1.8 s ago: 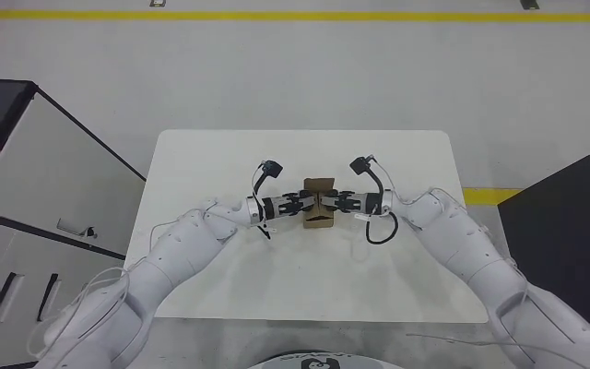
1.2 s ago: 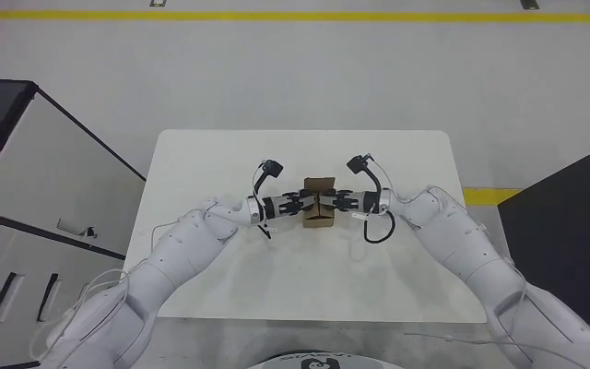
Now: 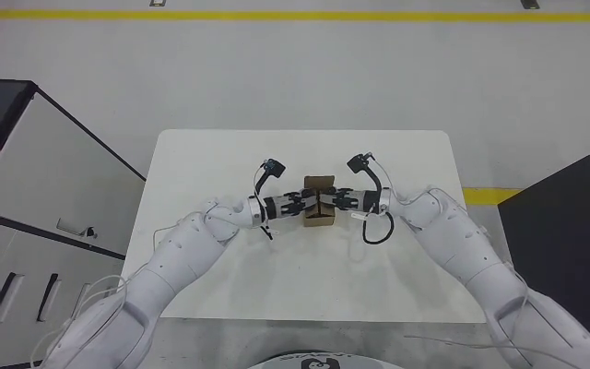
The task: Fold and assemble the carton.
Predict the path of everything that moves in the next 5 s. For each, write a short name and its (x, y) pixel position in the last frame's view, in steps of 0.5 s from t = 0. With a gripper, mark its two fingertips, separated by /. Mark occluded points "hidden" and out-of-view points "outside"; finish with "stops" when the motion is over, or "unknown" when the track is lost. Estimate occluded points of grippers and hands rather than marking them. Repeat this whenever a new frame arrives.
robot's left gripper: (317, 199)/(317, 199) (319, 201)/(319, 202) (320, 201)/(320, 201) (319, 200)/(319, 200) (317, 196)/(317, 197) (304, 190)/(318, 210) (286, 194)/(301, 213) (290, 208)/(304, 225) (301, 229)/(312, 245) (319, 235)/(319, 235) (321, 232)/(321, 232)
robot's right gripper: (320, 198)/(320, 198) (320, 196)/(320, 196) (320, 196)/(320, 196) (320, 195)/(320, 195) (330, 192)/(331, 191) (346, 195)/(346, 187) (358, 184)/(353, 178) (363, 160)/(352, 164) (362, 152)/(353, 158) (349, 151)/(336, 162) (335, 152)/(328, 161)

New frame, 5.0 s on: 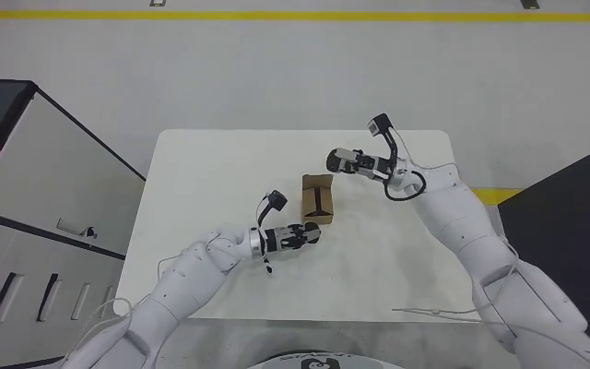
robot's left gripper: (321, 232)/(321, 232) (316, 224)/(316, 224) (306, 211)/(306, 211) (299, 205)/(299, 206) (298, 208)/(298, 208) stops
robot's right gripper: (335, 152)/(328, 161) (325, 158)/(323, 170) (327, 165)/(324, 179) (334, 169)/(332, 179) (337, 167)/(336, 170) (336, 167)/(338, 172) (332, 171)/(337, 175) (332, 173)/(338, 176) (327, 176)/(334, 179) (319, 183)/(328, 181) (316, 188)/(326, 184)

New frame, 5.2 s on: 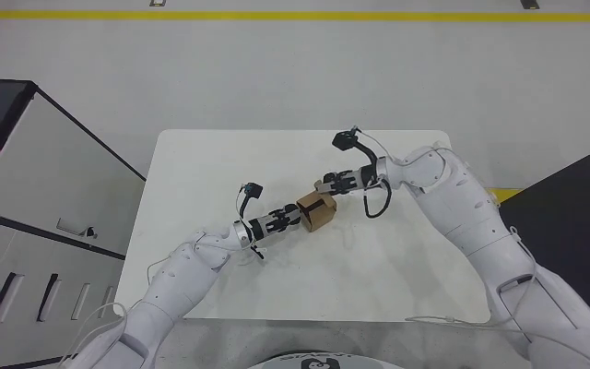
brown cardboard carton: (316, 208) (316, 209) (318, 210) (322, 210) (323, 209) (324, 210) (326, 210) (328, 210) stops
robot's right gripper: (318, 190)/(325, 186) (316, 193)/(325, 189) (319, 194)/(323, 191) (318, 195)/(322, 192) (318, 197)/(322, 194) (316, 202)/(326, 192) (317, 206)/(328, 194) (319, 209)/(332, 194) (325, 209)/(334, 199) (328, 206)/(332, 202) (328, 205)/(330, 202)

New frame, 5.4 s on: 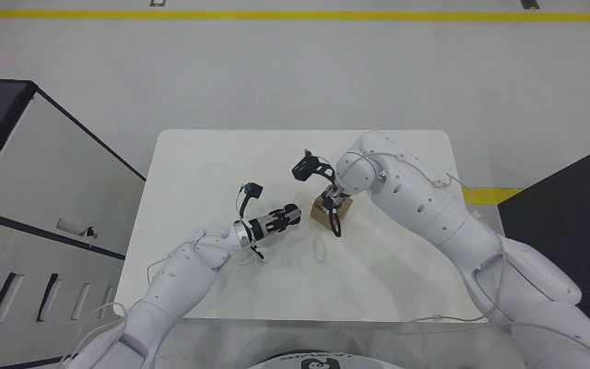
robot's right gripper: (327, 207)/(329, 204) (325, 208)/(329, 204) (326, 207)/(326, 206) (325, 208)/(325, 208) (325, 206)/(325, 206) (324, 207)/(325, 206) (324, 204)/(324, 203) (323, 205)/(323, 205) (315, 189)/(324, 182) (311, 187)/(340, 170) (358, 190)/(361, 179)

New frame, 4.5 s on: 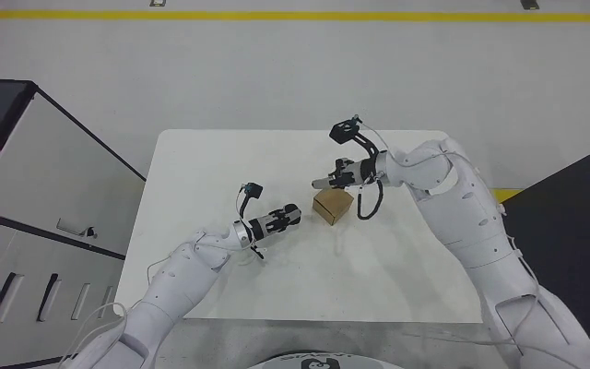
robot's left gripper: (301, 211)/(301, 211) (301, 211)/(301, 211) (301, 211)/(301, 211) (296, 209)/(318, 229) (291, 201)/(322, 230) (302, 198)/(339, 230) (304, 196)/(339, 229) (303, 195)/(339, 227) (307, 193)/(342, 224) (312, 194)/(346, 225) (312, 191)/(347, 222)
robot's right gripper: (311, 187)/(340, 170) (358, 190)/(361, 179) (400, 183)/(385, 178) stops

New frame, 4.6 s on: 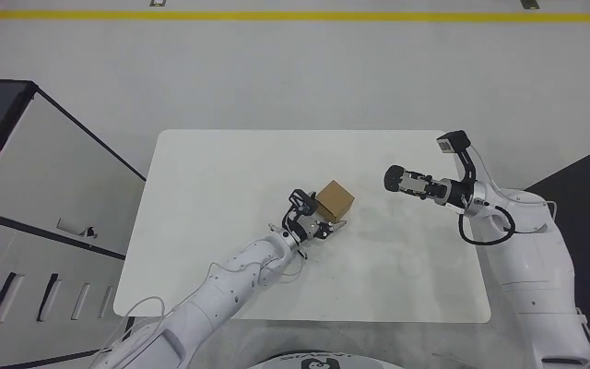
brown cardboard carton: (334, 202) (334, 202) (334, 201) (337, 198) (337, 191) (324, 184) (292, 178) (289, 171) (293, 173) (333, 181) (362, 171)
robot's left gripper: (312, 193)/(347, 225) (312, 191)/(347, 222) (312, 193)/(348, 222) (322, 194)/(346, 213) (324, 186)/(347, 211) (302, 173)/(326, 198) (276, 168)/(298, 206) (267, 146)/(289, 201) (269, 137)/(290, 206) (335, 145)/(339, 228) (347, 119)/(346, 210)

